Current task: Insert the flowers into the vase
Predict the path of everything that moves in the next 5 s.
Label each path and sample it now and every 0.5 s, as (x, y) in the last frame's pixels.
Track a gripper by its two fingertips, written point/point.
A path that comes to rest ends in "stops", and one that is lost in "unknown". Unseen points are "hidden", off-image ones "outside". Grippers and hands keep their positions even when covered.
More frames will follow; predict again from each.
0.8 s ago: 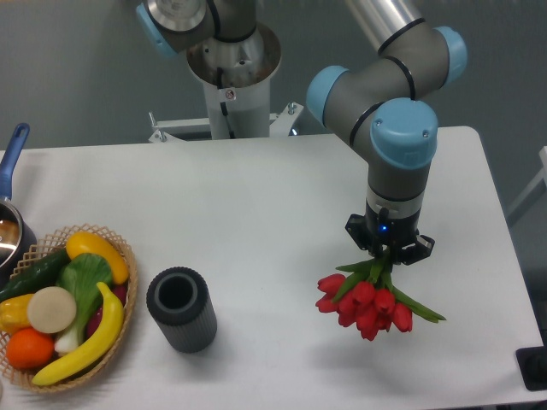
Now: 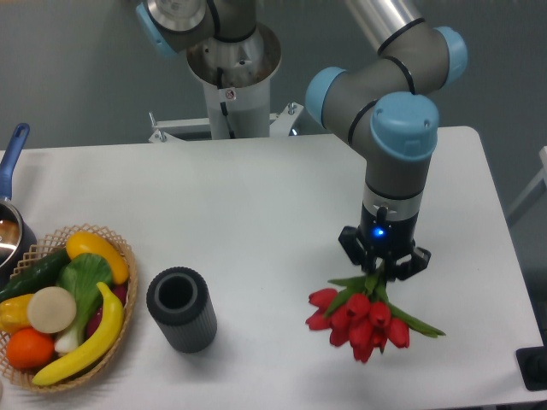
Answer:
red tulip bouquet: (363, 317) (304, 341) (237, 329) (170, 286) (145, 242) (147, 244) (148, 246) (150, 249) (155, 258) (163, 267) (168, 273)
gripper: (378, 280)/(376, 280) (333, 331)/(326, 328) (235, 338)/(227, 332) (184, 313)/(177, 306) (145, 266)/(139, 256) (152, 267)/(145, 255) (151, 270)/(143, 257) (155, 284)/(146, 270) (159, 291)/(146, 267) (165, 299)/(150, 273) (172, 302)/(156, 276)

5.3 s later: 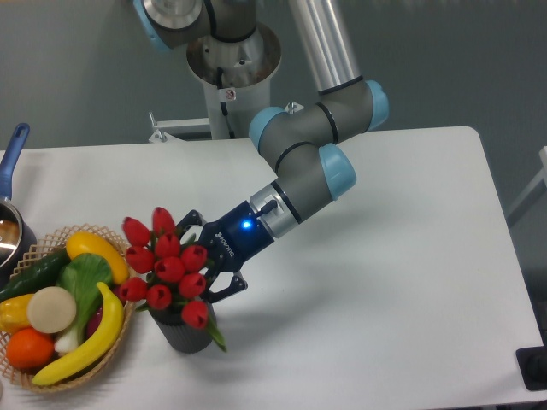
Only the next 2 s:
red tulip bouquet: (169, 274) (174, 289) stops
gripper: (176, 303)/(156, 272) (199, 301)/(167, 256) (227, 293)/(191, 250) (352, 277)/(303, 248) (424, 264)/(375, 247)

